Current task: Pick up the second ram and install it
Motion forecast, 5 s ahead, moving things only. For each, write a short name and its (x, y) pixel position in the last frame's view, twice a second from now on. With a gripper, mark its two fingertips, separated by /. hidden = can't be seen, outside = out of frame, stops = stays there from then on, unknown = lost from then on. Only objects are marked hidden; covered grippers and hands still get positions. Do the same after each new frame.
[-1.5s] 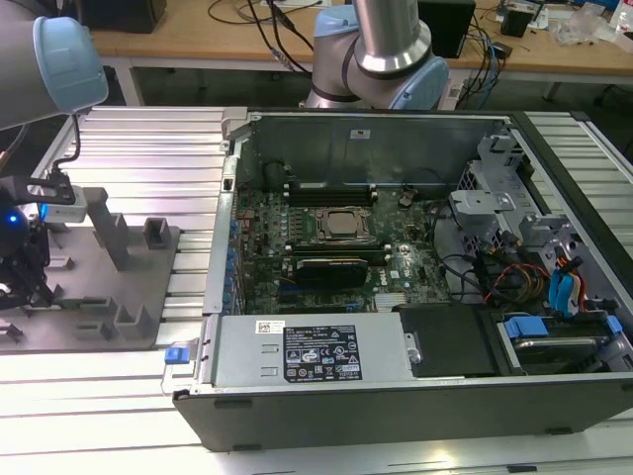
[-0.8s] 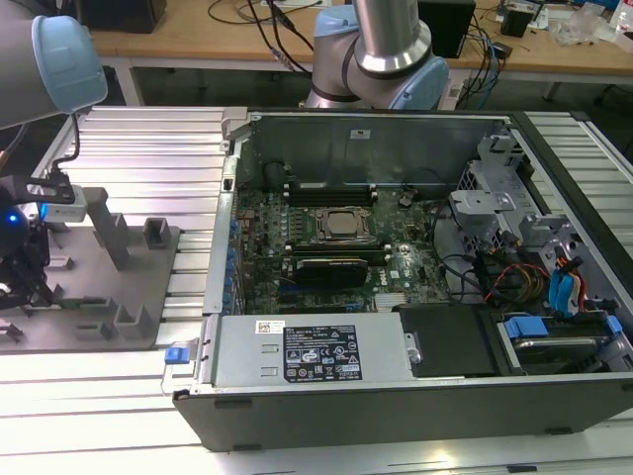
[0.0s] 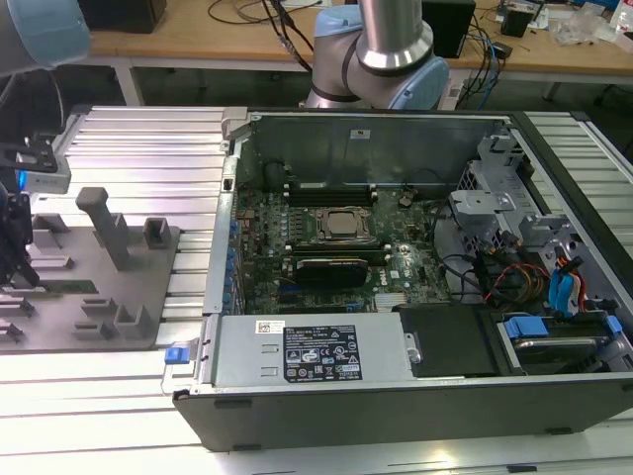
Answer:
green RAM stick: (44, 287) (34, 276) (24, 264) (14, 253) (10, 248) (6, 243) (1, 238) (0, 234) (0, 225) (0, 212) (0, 199)
gripper: (25, 300)/(25, 300) (14, 287)/(14, 287) outside outside outside outside outside outside outside outside outside

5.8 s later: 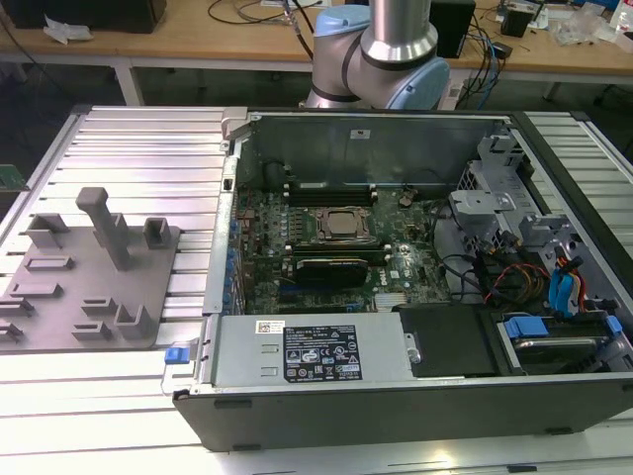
green RAM stick: (0, 178) (0, 178) (0, 178) (0, 177) (0, 177) (15, 177) (34, 177) (51, 177) (67, 177) (84, 177) (101, 177)
gripper: outside outside outside outside outside (1, 190)/(1, 190) (23, 190)/(23, 190) (48, 190)/(48, 190) (63, 190)/(63, 190) (78, 190)/(78, 190) (93, 190)/(93, 190)

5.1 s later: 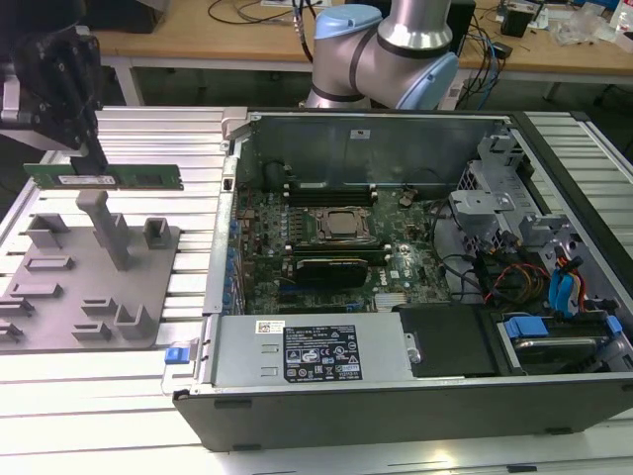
green RAM stick: (104, 177) (131, 177) (157, 177) (184, 176) (210, 176) (245, 176) (280, 176) (308, 176) (316, 177) (324, 177) (330, 174)
gripper: (96, 190)/(96, 190) (116, 190)/(116, 190) (138, 191)/(138, 191) (164, 191)/(164, 191) (197, 191)/(197, 191) (234, 191)/(234, 191) (273, 191)/(273, 191) (296, 192)/(296, 192) (299, 191)/(299, 191) (311, 192)/(311, 192) (316, 187)/(316, 187)

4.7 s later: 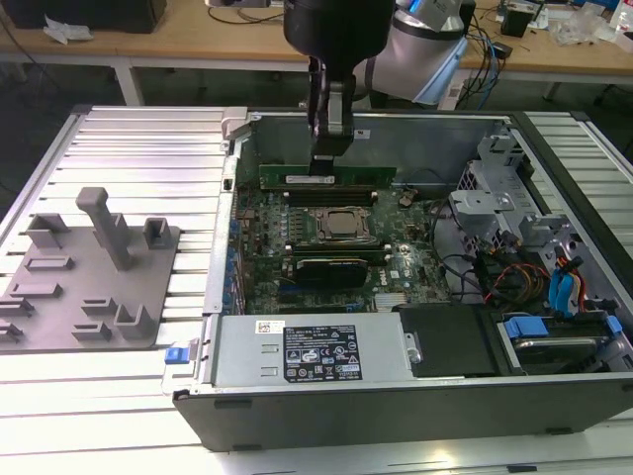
green RAM stick: (327, 177) (331, 174) (333, 174) (334, 175) (334, 179) (334, 184) (333, 188) (333, 193) (333, 198) (338, 204) (340, 210)
gripper: (314, 190)/(314, 190) (317, 186)/(317, 186) (320, 186)/(320, 186) (321, 188)/(321, 188) (321, 189)/(321, 189) (321, 191)/(321, 191) (320, 198)/(320, 198) (319, 205)/(319, 205) (318, 209)/(318, 209) (323, 213)/(323, 213) (327, 221)/(327, 221)

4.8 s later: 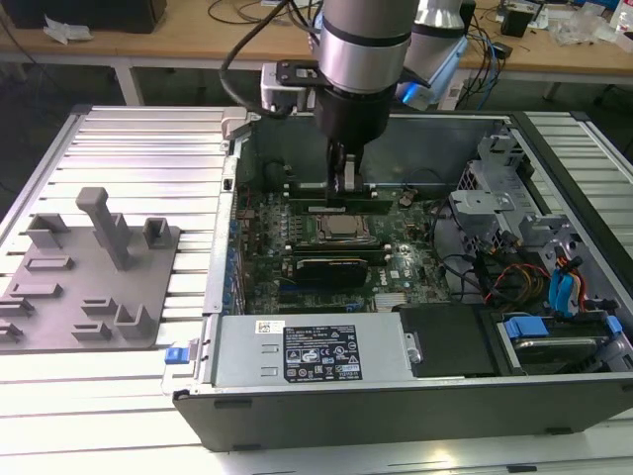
green RAM stick: (340, 207) (340, 215) (340, 220) (340, 221) (340, 222) (340, 223) (340, 228) (339, 234) stops
gripper: (327, 218)/(327, 218) (328, 226)/(328, 226) (327, 232)/(327, 232) (327, 233)/(327, 233) (327, 233)/(327, 233) (327, 233)/(327, 233) (326, 240)/(326, 240) (326, 244)/(326, 244) stops

